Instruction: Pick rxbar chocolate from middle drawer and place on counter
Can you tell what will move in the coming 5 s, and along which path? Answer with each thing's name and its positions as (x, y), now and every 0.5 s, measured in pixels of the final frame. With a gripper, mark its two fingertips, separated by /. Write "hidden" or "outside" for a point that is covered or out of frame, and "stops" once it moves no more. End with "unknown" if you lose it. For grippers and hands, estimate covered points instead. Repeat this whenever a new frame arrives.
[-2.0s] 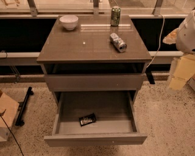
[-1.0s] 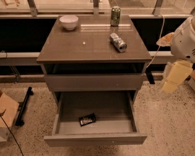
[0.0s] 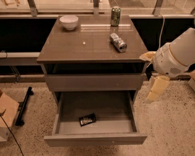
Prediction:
robot gripper with yellow fingers: (147, 102)/(140, 57) (142, 105)/(136, 62) (134, 108)/(132, 67) (126, 112)/(127, 73) (119, 115)/(122, 79) (116, 115)/(120, 80) (110, 116)/(116, 82) (104, 118)/(112, 88) (101, 119)/(109, 91) (100, 119)/(108, 93) (98, 120)/(107, 95)

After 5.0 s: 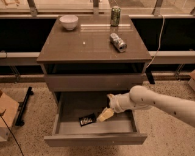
robot gripper with yellow fingers: (98, 120)/(107, 95) (95, 123)/(103, 99) (93, 126)/(99, 104) (90, 127)/(97, 105) (88, 128)/(96, 106) (85, 128)/(94, 106) (83, 129)/(92, 108) (82, 129)/(90, 108) (81, 126)/(87, 111) (80, 123)/(84, 114) (81, 120)/(82, 118)

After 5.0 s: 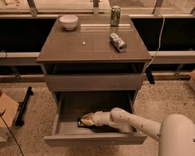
black rxbar chocolate bar: (86, 123) (85, 123) (85, 121) (86, 119) (87, 116) (91, 110) (95, 102) (95, 84) (95, 64) (97, 48) (99, 37)
robot gripper with yellow fingers: (81, 120)/(82, 118) (81, 120)/(82, 118) (81, 117)/(81, 115) (82, 115)/(82, 113) (83, 112)/(83, 110) (85, 106)/(86, 104) (89, 97)/(89, 95) (88, 79)/(89, 76) (88, 57)/(89, 55) (90, 42)/(91, 39) (92, 31)/(94, 28)

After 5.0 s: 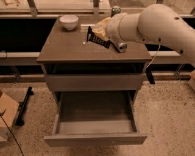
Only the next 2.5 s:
black rxbar chocolate bar: (99, 37) (98, 39) (97, 40) (96, 41) (95, 42) (95, 48)
robot gripper with yellow fingers: (92, 31)/(94, 28) (92, 32)/(93, 29) (91, 34)/(93, 31) (91, 35)/(92, 32) (90, 36)/(91, 33) (84, 43)/(97, 27)

